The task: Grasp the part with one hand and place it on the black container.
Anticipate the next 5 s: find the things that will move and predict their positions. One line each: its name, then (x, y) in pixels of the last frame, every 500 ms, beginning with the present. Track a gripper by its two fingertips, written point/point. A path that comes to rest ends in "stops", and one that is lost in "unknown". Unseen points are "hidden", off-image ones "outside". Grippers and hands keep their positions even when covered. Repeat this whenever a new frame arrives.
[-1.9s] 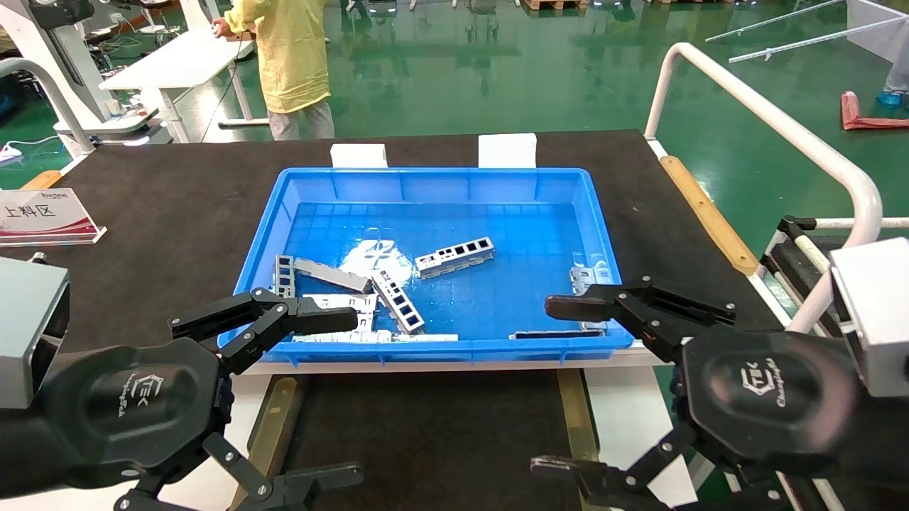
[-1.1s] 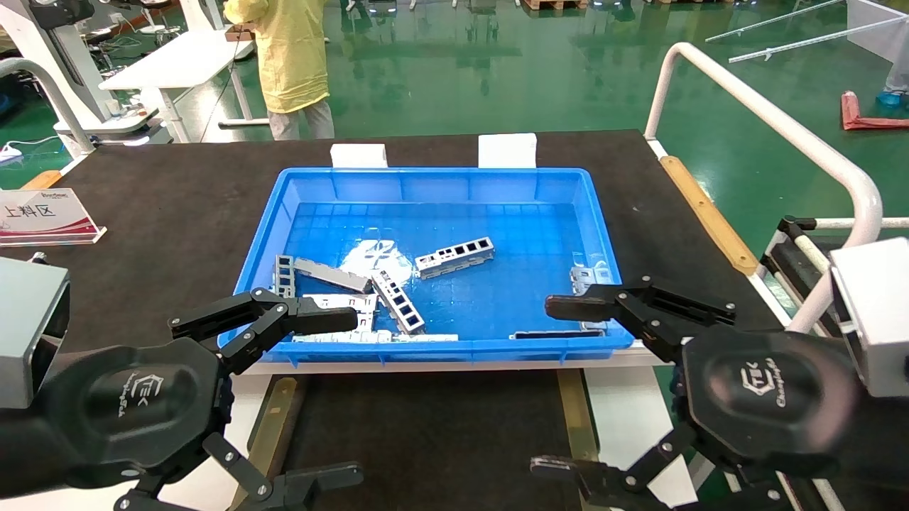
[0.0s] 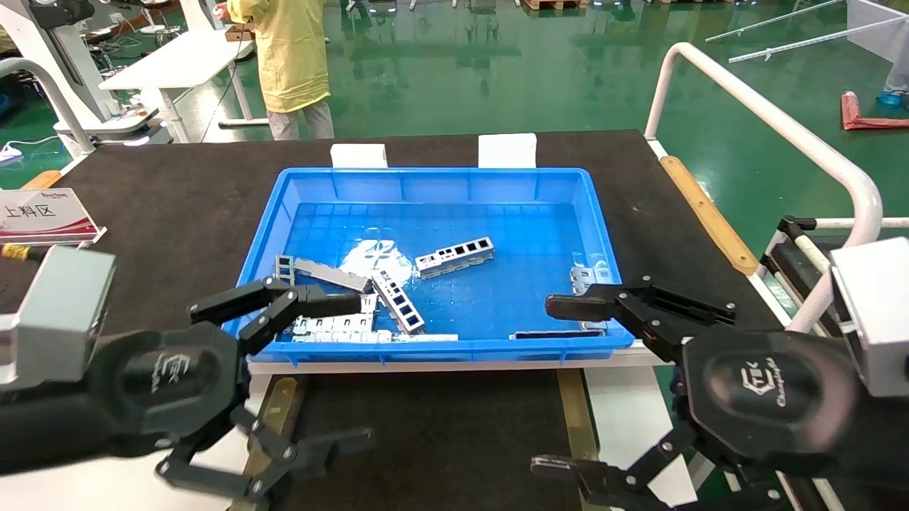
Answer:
perforated metal bracket: (454, 257) (454, 257) (454, 257) (454, 257) (454, 257) (454, 257) (455, 258) (456, 258) (456, 254) (471, 208) (485, 264)
robot's left gripper: (362, 419)/(353, 314) (411, 369)/(394, 290) (451, 298)/(426, 244) (462, 256)/(431, 216) (450, 267)/(419, 229) (447, 281)/(417, 244) (443, 277)/(416, 247) (435, 278)/(419, 262) (431, 262)/(425, 256) (438, 218)/(434, 215) (482, 237)/(479, 233)
robot's right gripper: (592, 452)/(593, 328) (592, 452)/(593, 328) (592, 452)/(593, 328) (592, 452)/(593, 328) (592, 452)/(593, 328) (591, 451)/(593, 328) (584, 440)/(586, 335) (572, 413)/(574, 353) (567, 389)/(568, 373) stops

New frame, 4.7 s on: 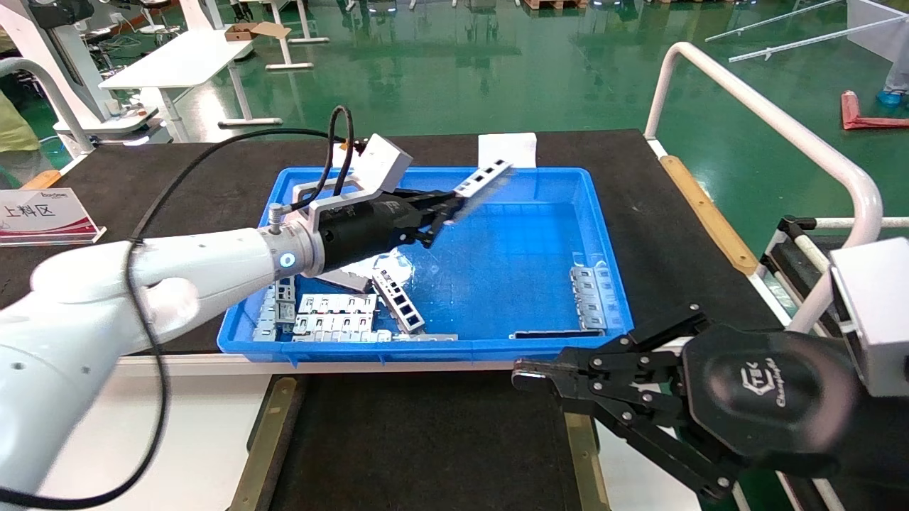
perforated metal bracket: (477, 190) (491, 312) (493, 419) (453, 466) (443, 437) (438, 419) (433, 410) (433, 413) (436, 415) (443, 417) (443, 417)
robot's left gripper: (457, 211)/(453, 208) (481, 279)/(478, 274) (449, 420)/(447, 414) (426, 475)/(423, 471) (423, 453)/(420, 451) (422, 433)/(418, 433) (422, 426)/(419, 426) (423, 429)/(419, 430) (431, 427)/(418, 429) (444, 430)/(414, 429) (443, 459)/(401, 442)
robot's right gripper: (567, 384)/(567, 378) (567, 384)/(567, 378) (567, 384)/(567, 378) (567, 384)/(567, 378) (567, 384)/(567, 378) (567, 384)/(567, 378) (567, 384)/(567, 378) (567, 385)/(567, 377) (568, 398)/(569, 365) (577, 427)/(579, 343) (589, 447)/(590, 331)

